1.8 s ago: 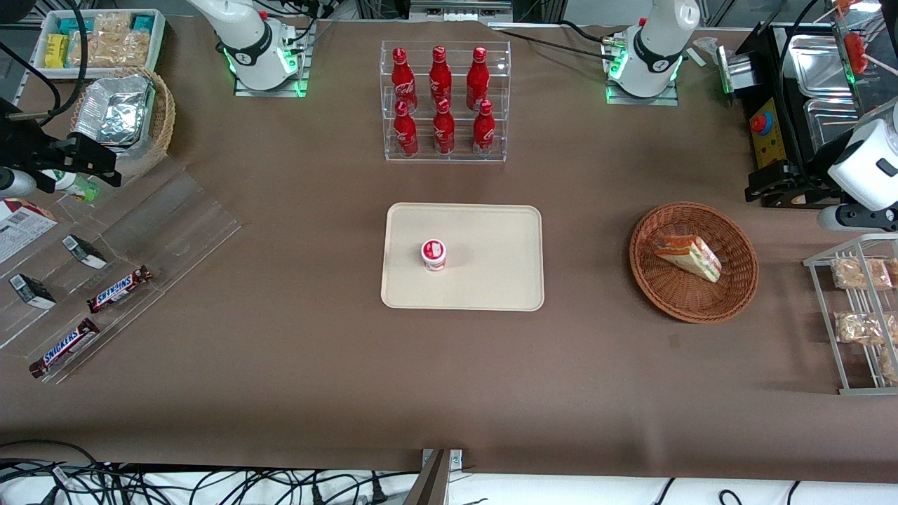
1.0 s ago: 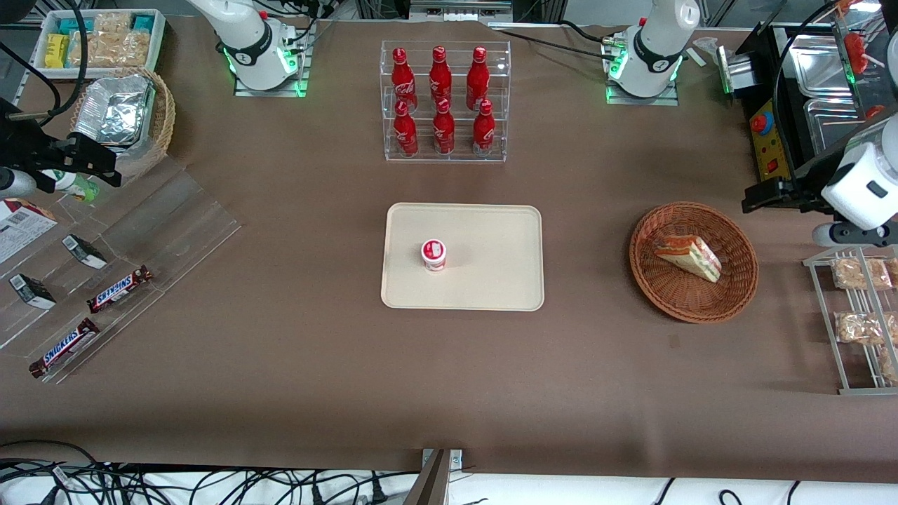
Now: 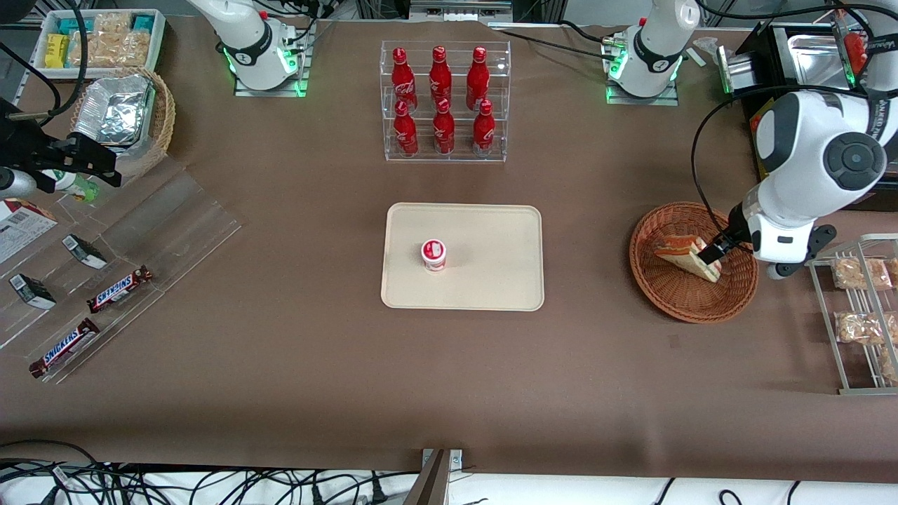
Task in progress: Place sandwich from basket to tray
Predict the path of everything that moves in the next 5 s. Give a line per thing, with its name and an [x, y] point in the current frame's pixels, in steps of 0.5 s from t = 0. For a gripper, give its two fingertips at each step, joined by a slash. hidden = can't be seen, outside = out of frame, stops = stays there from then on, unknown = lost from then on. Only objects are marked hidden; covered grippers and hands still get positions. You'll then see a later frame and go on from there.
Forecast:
wrapped triangular sandwich: [689, 257] [689, 257] [689, 257] [694, 256] [704, 255] [713, 254] [727, 243] [700, 233] [636, 226] [576, 222] [539, 235]
gripper: [703, 257]/[734, 230] [695, 259]/[716, 231] [685, 263]/[702, 235] [680, 266]/[696, 237] [685, 260]/[692, 248] [704, 254]/[709, 248] [729, 238]/[736, 232] [705, 227]/[714, 224] [631, 209]/[641, 210] [573, 200]/[582, 203] [534, 218]/[543, 219]

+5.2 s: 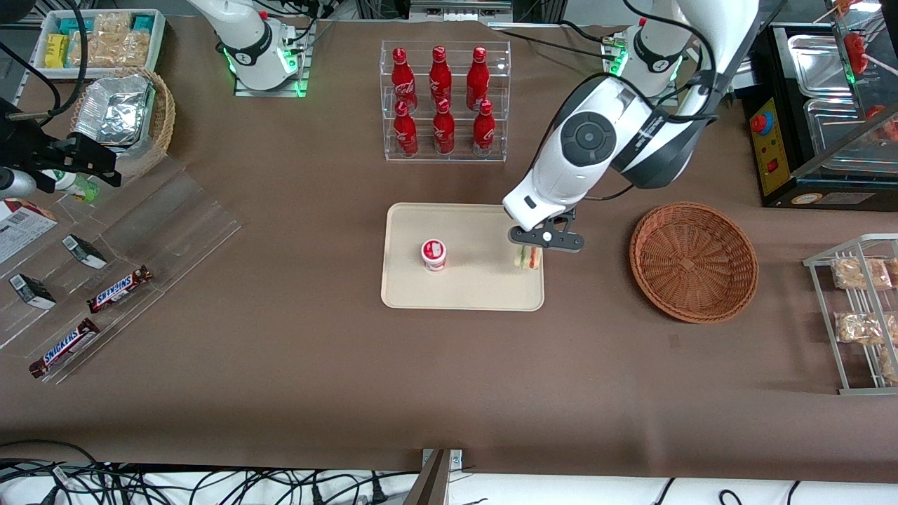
wrapped triangular sandwich: [529, 238] [515, 246] [509, 250] stops
gripper: [525, 222]/[534, 223] [510, 234]/[518, 235] [506, 239]/[514, 240] [505, 237]/[511, 238] [496, 240]/[524, 242] [520, 264]/[562, 261] [579, 261]/[625, 249] [624, 252]/[673, 238] [684, 227]/[737, 219] [724, 206]/[779, 205] [739, 193]/[795, 197]

